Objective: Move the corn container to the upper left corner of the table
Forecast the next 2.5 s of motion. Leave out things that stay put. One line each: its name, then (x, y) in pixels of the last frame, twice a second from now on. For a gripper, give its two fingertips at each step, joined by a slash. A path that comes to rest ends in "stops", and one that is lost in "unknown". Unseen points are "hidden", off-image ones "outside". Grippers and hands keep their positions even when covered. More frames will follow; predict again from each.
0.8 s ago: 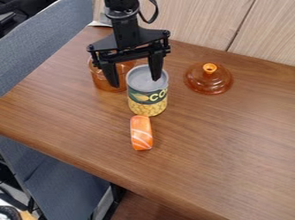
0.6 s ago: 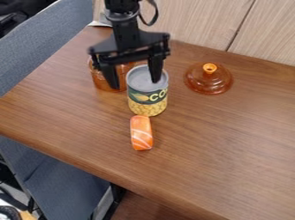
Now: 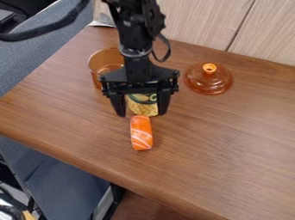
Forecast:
green and yellow corn can: (147, 90) (147, 89) (148, 83) (147, 72) (144, 58) (142, 50)
transparent amber pot: (113, 69) (113, 69) (112, 69) (107, 65) (101, 62) (101, 62)
black robot gripper: (122, 116)/(162, 114) (128, 114)/(165, 113) (130, 105)/(167, 103) (131, 93)/(166, 90) (131, 78)/(164, 73) (131, 67)/(162, 62)

